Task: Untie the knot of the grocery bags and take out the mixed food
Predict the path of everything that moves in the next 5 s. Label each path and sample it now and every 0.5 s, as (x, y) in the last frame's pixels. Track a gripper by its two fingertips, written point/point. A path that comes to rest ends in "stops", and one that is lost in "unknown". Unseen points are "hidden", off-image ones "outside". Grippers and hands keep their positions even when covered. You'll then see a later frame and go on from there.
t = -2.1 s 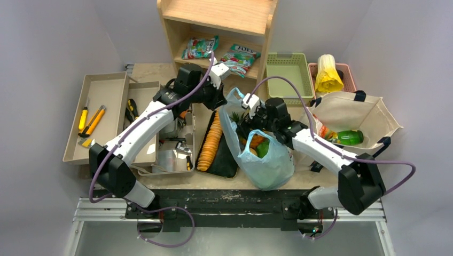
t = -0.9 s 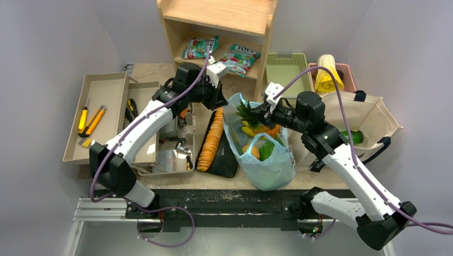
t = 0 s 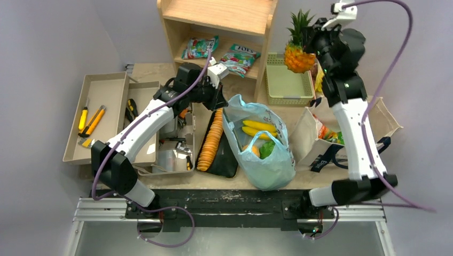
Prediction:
light blue plastic bag: (260, 144) (260, 144) (261, 144) (262, 143) (263, 144) (264, 144) (264, 144) (265, 141) (267, 141) stops
toy pineapple: (299, 47) (281, 66) (288, 70) (294, 68) stops
yellow banana bunch: (259, 130) (259, 130) (259, 130) (259, 130) (259, 129) (259, 130) (260, 131) (265, 130) (268, 128) (269, 115) (282, 77)
robot's right gripper: (302, 29)/(302, 29) (281, 50)/(281, 50) (272, 47)/(289, 47) (264, 95)/(266, 89) (256, 141)/(258, 134) (256, 136)/(263, 125) (252, 135)/(261, 121) (255, 133)/(260, 124) (252, 124)/(258, 112) (252, 130)/(256, 117) (260, 66)/(272, 56)

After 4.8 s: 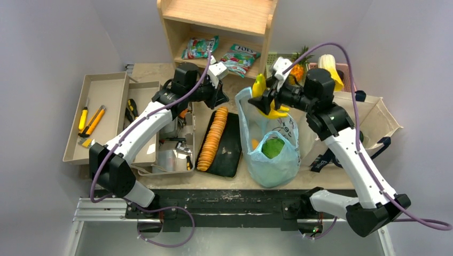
light blue plastic bag: (269, 139) (268, 139) (268, 139) (268, 139) (268, 139) (268, 140) (268, 142) (267, 143) (265, 143) (263, 144) (261, 144)
yellow banana bunch: (268, 100) (303, 43) (289, 62) (278, 77) stops
round orange fruit: (255, 145) (255, 145) (255, 145) (255, 145) (255, 145) (255, 145) (256, 150) hidden (246, 129) (248, 124) (252, 111)
green leafy cabbage: (273, 150) (273, 150) (273, 150) (273, 150) (273, 150) (273, 153) (272, 156) (268, 156) (267, 153) (261, 148) (259, 145)
robot's left gripper: (228, 99)/(228, 99) (228, 99)/(228, 99) (228, 98)/(228, 98) (227, 99)/(227, 99) (226, 97)/(228, 99) (237, 90)/(245, 108) (239, 109)/(239, 109) (237, 112)/(237, 112) (236, 111)/(236, 111) (234, 110)/(234, 110) (230, 106)/(230, 106)
robot's right gripper: (250, 99)/(259, 86) (293, 30)/(307, 29) (280, 55)/(291, 55) (278, 44)/(297, 43) (264, 104)/(265, 102) (267, 144)/(268, 135) (266, 168)/(267, 151) (253, 157)/(261, 141) (259, 153)/(260, 151) (257, 132)/(258, 130) (257, 124)/(258, 122)

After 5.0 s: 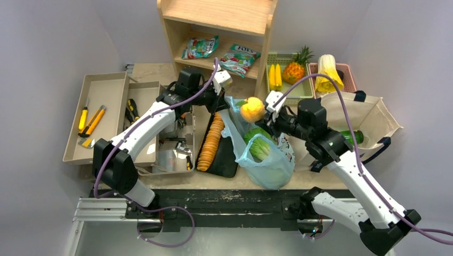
round orange fruit: (252, 110) (303, 50) (290, 54) (280, 65) (276, 71) stops
green leafy cabbage: (259, 145) (259, 144) (259, 144) (259, 144) (259, 144) (260, 145) (259, 144) (259, 140) (255, 125) (268, 103) (310, 76)
robot's right gripper: (256, 122)/(257, 120) (291, 68)/(293, 67) (288, 57)/(289, 57) (274, 73)/(288, 72) (274, 75)/(280, 70) (255, 134)/(257, 131) (257, 149)/(270, 138) (259, 142)/(262, 140) (258, 126)/(260, 123) (261, 105)/(264, 102) (324, 20)/(329, 20)

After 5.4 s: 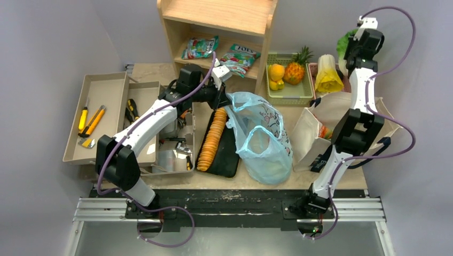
green leafy cabbage: (348, 52) (347, 57) (346, 62) (345, 67) stops
robot's left gripper: (232, 102)/(232, 102) (231, 100)/(231, 100) (230, 101)/(230, 101) (229, 102)/(229, 102) (234, 104)/(234, 104) (244, 92)/(244, 92) (242, 93)/(243, 102) (262, 107)/(262, 112) (260, 162)/(259, 164) (251, 162)/(247, 172) (242, 115)/(247, 126)
robot's right gripper: (350, 49)/(353, 50) (342, 54)/(345, 54) (348, 58)/(351, 57) (337, 56)/(359, 55) (298, 69)/(316, 61) (259, 114)/(269, 99) (267, 100)/(267, 100) (267, 103)/(267, 103) (269, 98)/(269, 98) (274, 113)/(274, 113) (271, 121)/(280, 111)

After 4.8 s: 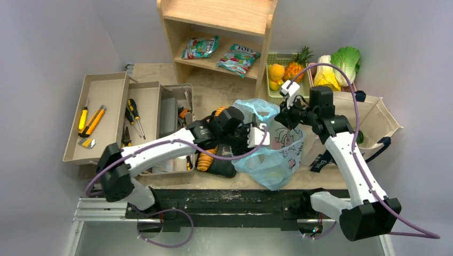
light blue plastic bag: (268, 144) (256, 144) stops
robot's left gripper: (252, 139)/(253, 151) (236, 107)/(243, 118) (209, 102)/(224, 108) (207, 124)/(221, 127) (218, 126)/(230, 131) (230, 126)/(232, 126) (243, 129)/(243, 129) (235, 132)/(235, 132) (232, 130)/(232, 130) stops
robot's right gripper: (275, 119)/(275, 119) (273, 110)/(281, 103) (245, 120)/(245, 119) (248, 140)/(249, 139) (251, 124)/(257, 120) (260, 111)/(264, 110) (255, 122)/(258, 121) (240, 127)/(248, 125) (243, 128)/(244, 128) (246, 115)/(246, 115) (242, 128)/(249, 126)

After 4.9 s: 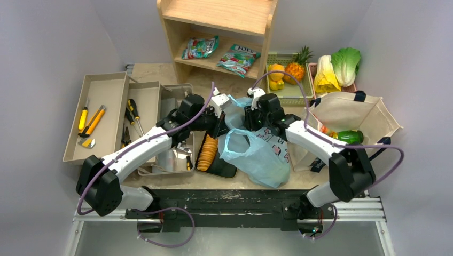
light blue plastic bag: (255, 145) (255, 143) (256, 138) stops
long green onion: hidden hidden (258, 134) (261, 137) (264, 139) (266, 141) (269, 142) (267, 140) (266, 138) (261, 115) (293, 49)
robot's left gripper: (230, 131)/(230, 131) (230, 130)/(230, 130) (229, 129)/(229, 129) (229, 124)/(229, 124) (222, 116)/(222, 116) (215, 113)/(215, 113) (209, 100)/(221, 115) (238, 110)/(241, 124) (228, 101)/(228, 101) (235, 107)/(235, 107) (232, 110)/(232, 110)
robot's right gripper: (244, 125)/(248, 124) (245, 130)/(251, 128) (248, 119)/(248, 119) (253, 124)/(253, 124) (253, 133)/(253, 133) (257, 136)/(257, 136) (257, 134)/(257, 134) (256, 134)/(256, 134) (260, 138)/(260, 138) (248, 107)/(248, 107) (297, 9)/(297, 9)

